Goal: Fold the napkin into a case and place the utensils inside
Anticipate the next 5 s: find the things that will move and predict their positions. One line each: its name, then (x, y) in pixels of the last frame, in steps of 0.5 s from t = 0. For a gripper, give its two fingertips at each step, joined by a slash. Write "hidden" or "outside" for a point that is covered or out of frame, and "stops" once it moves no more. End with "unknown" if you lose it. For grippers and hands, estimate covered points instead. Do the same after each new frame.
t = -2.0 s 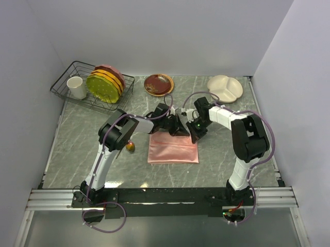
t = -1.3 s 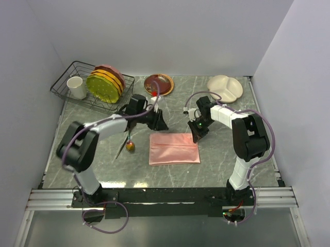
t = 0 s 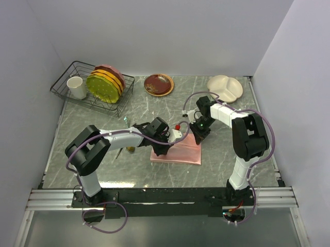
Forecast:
robot's left gripper: (166, 154)/(166, 154) (167, 154)/(167, 154) (167, 133)/(167, 133) (185, 136)/(185, 136) (193, 135)/(193, 135) (192, 137)/(192, 137) (192, 137)/(192, 137) (191, 137)/(192, 137) (190, 138)/(190, 138) (190, 138)/(191, 137) (178, 138)/(180, 136)
robot's right gripper: (197, 144)/(197, 144) (199, 144)/(199, 144) (199, 145)/(199, 145) (199, 145)/(199, 145) (199, 145)/(199, 145) (198, 137)/(200, 136) (192, 136)/(193, 136) (194, 147)/(194, 147) (191, 136)/(192, 136) (194, 141)/(194, 141) (193, 142)/(193, 142)

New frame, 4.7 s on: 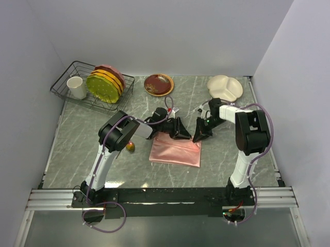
robot's left gripper: (189, 138)/(191, 137) (172, 137)/(173, 135) (162, 127)/(165, 126) (164, 138)/(167, 145) (172, 159)/(171, 167) (173, 161)/(173, 161) (177, 149)/(177, 151) (173, 162)/(173, 166) (173, 162)/(173, 162) (174, 148)/(174, 148) (171, 141)/(171, 141)

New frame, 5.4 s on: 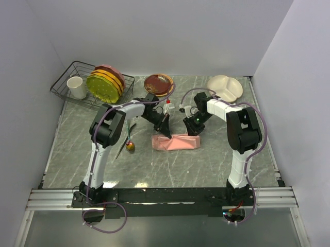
robot's left gripper: (171, 138)/(171, 138) (168, 140)/(168, 140) (168, 139)/(168, 139) (166, 139)/(166, 139) (165, 139)/(166, 138) (151, 120)/(153, 120) (163, 132)/(163, 132) (163, 138)/(163, 138) (163, 138)/(163, 138) (163, 138)/(163, 138) (170, 137)/(171, 137)
robot's right gripper: (189, 140)/(191, 139) (191, 127)/(194, 125) (187, 133)/(189, 127) (183, 135)/(184, 128) (185, 135)/(185, 135) (187, 136)/(187, 136) (187, 135)/(187, 135) (188, 135)/(188, 134) (181, 128)/(184, 127) (174, 142)/(177, 144) (178, 141)/(179, 142)

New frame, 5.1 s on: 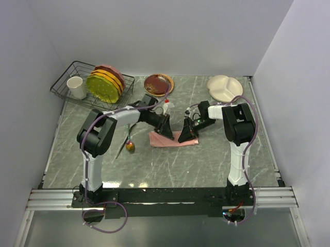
pink napkin: (174, 139) (173, 139) (173, 139) (172, 140) (172, 144) (172, 150) stops
robot's left gripper: (173, 139)/(173, 139) (165, 148)/(166, 148) (165, 145)/(165, 145) (167, 141)/(167, 141) (166, 151)/(166, 151) (176, 133)/(178, 139) (187, 136)/(187, 144) (190, 141)/(190, 148) (191, 142)/(190, 151) (191, 143)/(191, 148) (192, 146)/(192, 147)
robot's right gripper: (178, 141)/(179, 142) (179, 141)/(179, 142) (178, 141)/(179, 141) (180, 133)/(181, 133) (182, 145)/(184, 145) (188, 131)/(192, 133) (192, 136)/(197, 139) stops

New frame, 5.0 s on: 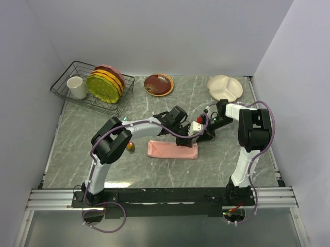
pink napkin: (173, 150) (170, 151) (168, 152) (166, 153) (169, 149) (173, 148) (172, 150) (171, 150) (171, 149) stops
robot's left gripper: (192, 146)/(192, 147) (190, 149)/(190, 149) (187, 149)/(187, 149) (180, 155)/(180, 155) (189, 144)/(189, 144) (188, 145)/(188, 145) (189, 148)/(189, 148) (188, 147)/(188, 147) (186, 150)/(186, 150) (182, 151)/(182, 151) (182, 149)/(182, 149)
robot's right gripper: (192, 137)/(196, 141) (187, 142)/(192, 145) (186, 143)/(191, 148) (185, 143)/(191, 147) (193, 132)/(196, 134) (197, 131)/(198, 132) (192, 141)/(192, 141) (190, 146)/(190, 147) (191, 147)/(191, 147) (191, 145)/(191, 145) (191, 142)/(191, 143)

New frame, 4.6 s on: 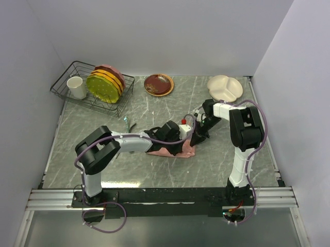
robot's left gripper: (181, 151)/(181, 151) (182, 149)/(182, 149) (182, 148)/(182, 148) (182, 148)/(182, 148) (181, 148)/(181, 148) (182, 147)/(182, 147) (182, 147)/(182, 147) (182, 146)/(182, 146) (181, 146)/(181, 146) (183, 142)/(183, 142) (184, 140)/(184, 140)
robot's right gripper: (191, 145)/(191, 145) (190, 141)/(191, 141) (188, 139)/(190, 139) (186, 140)/(189, 138) (186, 140)/(188, 138) (187, 138)/(189, 135) (186, 142)/(188, 139) (188, 141)/(188, 141) (187, 138)/(187, 138) stops

